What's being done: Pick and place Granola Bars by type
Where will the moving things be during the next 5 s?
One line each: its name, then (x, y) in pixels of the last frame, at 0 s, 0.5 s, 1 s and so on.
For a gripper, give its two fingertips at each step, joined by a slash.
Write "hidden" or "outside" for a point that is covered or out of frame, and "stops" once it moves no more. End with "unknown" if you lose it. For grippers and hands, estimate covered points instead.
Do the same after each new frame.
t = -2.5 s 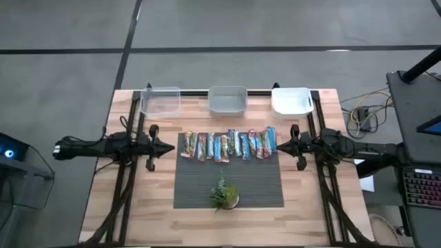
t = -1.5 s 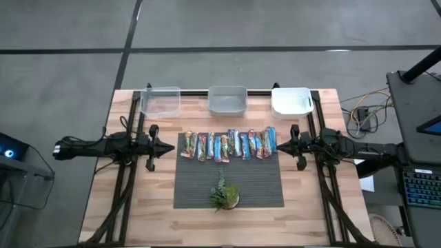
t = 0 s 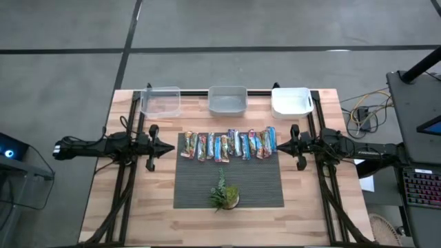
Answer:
robot's left gripper: (177, 150)/(177, 150) (177, 150)/(177, 150) (177, 149)/(177, 149) (173, 141)/(173, 141) (172, 133)/(172, 133) (180, 129)/(180, 129) (183, 130)/(183, 130) (183, 130)/(183, 130) (183, 130)/(183, 130) (183, 124)/(183, 124) (184, 121)/(186, 128)
robot's right gripper: (276, 148)/(276, 148) (276, 148)/(276, 148) (276, 148)/(276, 148) (276, 148)/(276, 148) (280, 142)/(280, 142) (284, 131)/(284, 131) (289, 128)/(289, 128) (281, 125)/(281, 125) (271, 122)/(271, 122) (264, 124)/(264, 124) (266, 119)/(267, 112)

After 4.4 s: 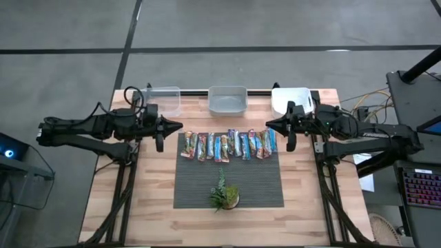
robot's left gripper: (183, 125)/(183, 125) (184, 122)/(186, 127) (183, 118)/(185, 125) (175, 110)/(180, 117) (178, 118)/(185, 122) (177, 125)/(185, 127) (179, 128)/(187, 131) (178, 136)/(185, 138) (182, 136)/(189, 138) (182, 138)/(190, 139) (184, 140)/(191, 141)
robot's right gripper: (265, 124)/(265, 124) (265, 121)/(266, 115) (267, 115)/(269, 107) (264, 119)/(268, 111) (263, 121)/(267, 111) stops

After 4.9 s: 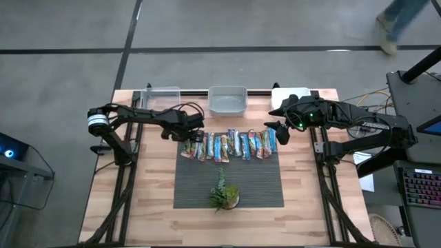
blue and gold wrapped granola bar: (187, 144) (186, 145) (185, 145) (183, 145) (189, 143) (204, 127) (216, 106) (225, 98) (232, 95) (234, 93) (235, 95)
robot's left gripper: (184, 140)/(191, 141) (183, 140)/(191, 141) (185, 142)/(188, 142) (186, 142)/(187, 142) (190, 141)/(191, 141) (207, 125)/(207, 126) (219, 102)/(220, 102) (224, 100)/(225, 100) (235, 93)/(235, 94) (236, 92)/(236, 93) (237, 95)/(236, 96)
robot's right gripper: (264, 124)/(268, 114) (264, 123)/(268, 114) (264, 123)/(268, 114) (264, 123)/(268, 114) (264, 123)/(268, 114) (264, 123)/(268, 114) (262, 119)/(266, 109) (266, 109)/(269, 99) (275, 94)/(276, 82) (262, 98)/(263, 86) (257, 95)/(257, 83)

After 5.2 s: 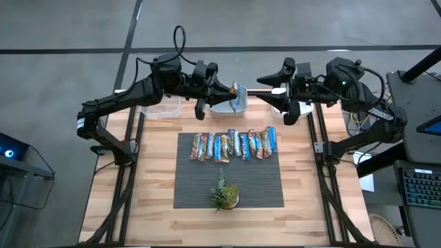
robot's right gripper: (256, 94)/(256, 81) (246, 98)/(246, 84) (245, 99)/(246, 80) (239, 99)/(240, 79) (232, 101)/(233, 81) (232, 99)/(233, 82) (227, 100)/(228, 89) (228, 98)/(228, 90) (229, 102)/(229, 88) (234, 100)/(233, 86) (234, 99)/(233, 87)

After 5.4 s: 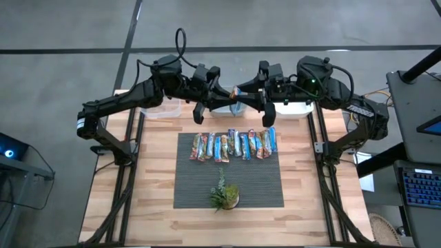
blue and gold wrapped granola bar: (236, 101) (236, 101) (236, 101) (236, 102) (236, 103) (237, 103) (238, 102) (242, 99) (247, 95) (262, 88) (282, 82)
robot's left gripper: (237, 99)/(237, 101) (237, 99)/(237, 101) (237, 98)/(236, 101) (238, 97)/(236, 104) (234, 98)/(232, 106) (223, 99)/(221, 107) (218, 102)/(217, 110) stops
robot's right gripper: (234, 97)/(233, 91) (233, 96)/(233, 92) (233, 96)/(233, 92) (233, 96)/(233, 93) (233, 98)/(233, 95) (234, 99)/(234, 96) (235, 97)/(235, 94) (235, 98)/(235, 95) (238, 95)/(239, 92) (260, 76)/(262, 74) (281, 67)/(284, 66)

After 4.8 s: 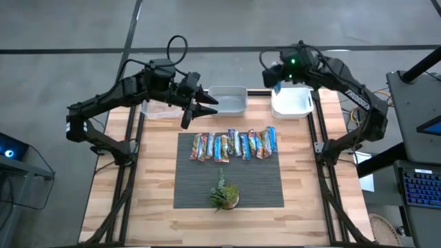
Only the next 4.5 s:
blue and gold wrapped granola bar: (276, 82) (286, 84) (288, 89) (287, 94) (285, 97) (282, 99) (278, 100) stops
robot's right gripper: (274, 68)/(276, 67) (284, 72)/(287, 72) (286, 86)/(288, 86) (284, 88)/(286, 88) (282, 90)/(284, 90) (279, 95)/(281, 95) (276, 93)/(280, 93) (274, 92)/(280, 92) (268, 82)/(272, 81) (263, 84)/(264, 84)

